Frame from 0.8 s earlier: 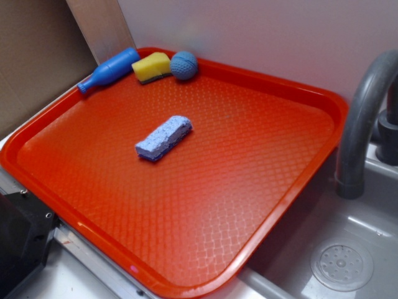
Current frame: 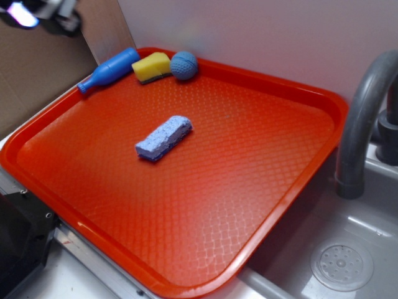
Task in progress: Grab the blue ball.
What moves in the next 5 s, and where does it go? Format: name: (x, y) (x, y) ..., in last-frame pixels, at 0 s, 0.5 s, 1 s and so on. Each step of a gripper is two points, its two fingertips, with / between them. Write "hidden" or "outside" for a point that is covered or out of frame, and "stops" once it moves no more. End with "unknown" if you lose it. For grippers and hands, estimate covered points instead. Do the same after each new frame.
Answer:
blue dimpled ball: (184, 65) (184, 65) (184, 65) (184, 65) (184, 65) (184, 65) (184, 65) (181, 65) (176, 64) (147, 67) (98, 62)
yellow sponge: (152, 68) (152, 68) (152, 68) (152, 68) (152, 68) (152, 68) (152, 68) (152, 63) (151, 60) (136, 72) (133, 75)
robot's right gripper: (42, 21)/(77, 27) (131, 60)/(161, 72) (132, 60)/(162, 72) (131, 60)/(160, 72) (119, 52)/(140, 65) (156, 56)/(177, 77) (169, 54)/(189, 77) (180, 53)/(199, 75) (178, 57)/(193, 72) (155, 61)/(169, 77) (86, 46)/(102, 59)

